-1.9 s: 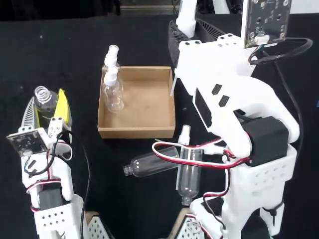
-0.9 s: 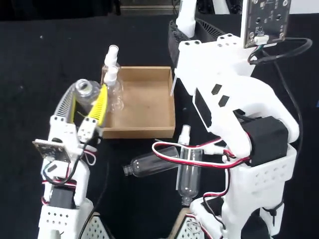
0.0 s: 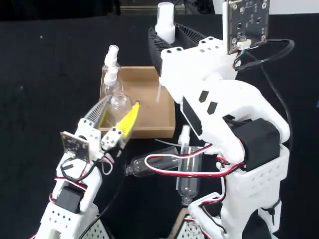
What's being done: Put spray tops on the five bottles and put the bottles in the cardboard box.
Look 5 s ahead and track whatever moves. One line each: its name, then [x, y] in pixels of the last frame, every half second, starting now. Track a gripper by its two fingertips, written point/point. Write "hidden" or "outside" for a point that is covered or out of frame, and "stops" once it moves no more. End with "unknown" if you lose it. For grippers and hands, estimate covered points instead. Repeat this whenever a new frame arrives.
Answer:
clear plastic bottle: [118, 112] [132, 120] [139, 124] [137, 123] stops
white spray top: [164, 35] [164, 35] [159, 36] [149, 38] [146, 42] [150, 44] [138, 50] [130, 54] [132, 57] [133, 70] [136, 88]
left gripper: [111, 95]/[138, 102] [126, 101]/[152, 111] [134, 105]/[159, 116] [131, 104]/[156, 115] stops
right gripper: [151, 28]/[172, 23] [150, 28]/[172, 23] [146, 29]/[167, 24] [136, 32]/[157, 26] [132, 36]/[154, 29] [136, 37]/[161, 32] [123, 45]/[145, 37] [116, 50]/[136, 40] [119, 53]/[139, 44] [120, 67]/[139, 58] [124, 85]/[144, 76]

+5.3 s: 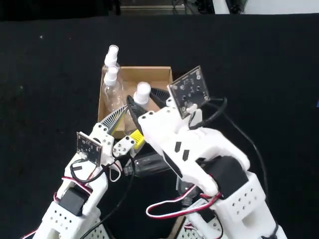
clear plastic bottle: [136, 123] [136, 123] [136, 122] [136, 122] [136, 122] [136, 122] [136, 122] [127, 117] [108, 106] [94, 98] [93, 95]
white spray top: [140, 101] [140, 104] [136, 106] [136, 106] [136, 106] [136, 106] [136, 106] [127, 101] [105, 91] [89, 84] [87, 82]
left gripper: [130, 105]/[154, 115] [130, 105]/[154, 115] [130, 104]/[154, 114] [130, 104]/[154, 113] [130, 104]/[154, 113] [130, 104]/[154, 113] [130, 104]/[154, 113] [119, 101]/[145, 108] [96, 92]/[126, 96] [79, 84]/[111, 85] [79, 82]/[107, 82]
right gripper: [128, 96]/[150, 88] [127, 99]/[149, 91] [133, 102]/[154, 89] [160, 99]/[178, 91] [187, 96]/[202, 93] [208, 94]/[221, 95] [208, 95]/[219, 96] [207, 95]/[218, 96] stops

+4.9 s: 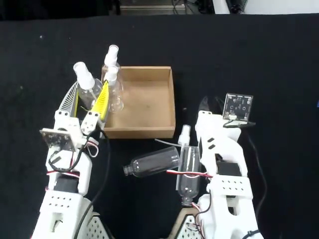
clear plastic bottle: [92, 95] [96, 99] [100, 103] [104, 107] [108, 110] [108, 110] [108, 112] [108, 114] stops
white spray top: [86, 81] [92, 84] [97, 89] [103, 93] [107, 97] [106, 96] [106, 99] [106, 102] [105, 104] stops
left gripper: [78, 82]/[107, 81] [85, 86]/[111, 86] [90, 90]/[115, 91] [95, 95]/[119, 96] [99, 99]/[123, 100] [99, 98]/[122, 100] [99, 99]/[123, 101] [99, 100]/[125, 102] [98, 98]/[125, 100] [95, 92]/[123, 94] [85, 90]/[115, 91]

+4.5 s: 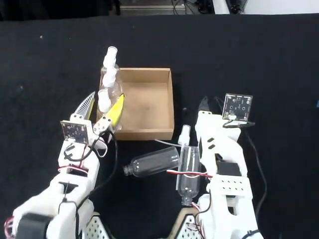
left gripper: [95, 92]/[123, 94] [85, 90]/[115, 91] [70, 93]/[102, 93] [36, 114]/[67, 109] [23, 128]/[54, 120] [42, 130]/[72, 126] [52, 129]/[81, 130] [51, 128]/[80, 129] [39, 132]/[68, 129] [19, 138]/[47, 129] [15, 139]/[43, 129]
right gripper: [206, 96]/[216, 97] [206, 96]/[216, 97] [206, 96]/[216, 97] [206, 96]/[216, 97] [206, 96]/[216, 97] [205, 97]/[216, 98] [198, 104]/[213, 101] [180, 128]/[195, 114] [167, 154]/[175, 132] [158, 175]/[156, 148] [155, 179]/[151, 152]

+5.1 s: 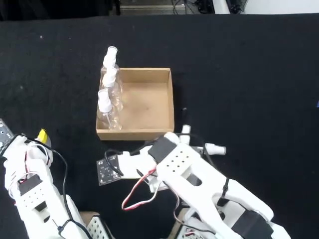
left gripper: [15, 139]/[43, 129] [12, 141]/[39, 130] [9, 143]/[35, 131] stops
right gripper: [155, 179]/[150, 152] [155, 177]/[150, 153] [154, 175]/[149, 154] [154, 173]/[149, 155] [157, 156]/[159, 141] [161, 140]/[170, 127] [179, 130]/[192, 121] [219, 127]/[234, 126] [259, 125]/[275, 131] [267, 129]/[284, 136] [268, 134]/[284, 140]

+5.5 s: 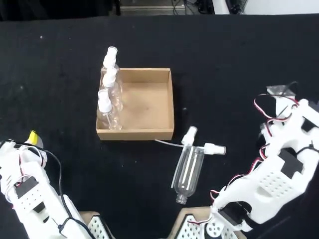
left gripper: [7, 143]/[32, 130] [7, 143]/[32, 130] [7, 143]/[32, 130] [7, 143]/[32, 130] [7, 143]/[32, 130] [9, 141]/[34, 130] [24, 124]/[53, 117] [39, 106]/[73, 105] [53, 89]/[92, 92] [165, 116]/[185, 137] [188, 132]/[203, 154]
right gripper: [266, 136]/[283, 142] [262, 133]/[280, 139] [258, 130]/[278, 135] [254, 126]/[276, 132] [262, 118]/[286, 124] [273, 112]/[300, 117] outside outside outside outside outside

